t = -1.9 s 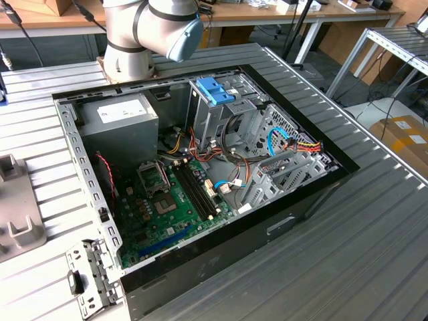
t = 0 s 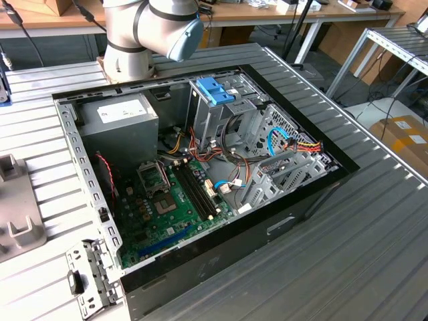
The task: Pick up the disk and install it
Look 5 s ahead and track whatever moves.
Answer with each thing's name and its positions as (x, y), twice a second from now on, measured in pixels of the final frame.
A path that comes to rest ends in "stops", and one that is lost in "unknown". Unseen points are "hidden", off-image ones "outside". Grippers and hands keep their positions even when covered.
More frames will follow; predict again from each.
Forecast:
hard disk in blue caddy: (3, 84) (4, 82) (5, 80) (5, 78) (6, 76) (6, 74) (7, 72) (8, 70) (8, 69) (9, 67) (9, 65)

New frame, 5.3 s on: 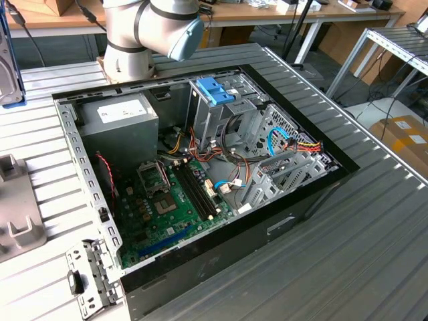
hard disk in blue caddy: (9, 64) (10, 63) (10, 62) (11, 61) (12, 60) (12, 60) (12, 59) stops

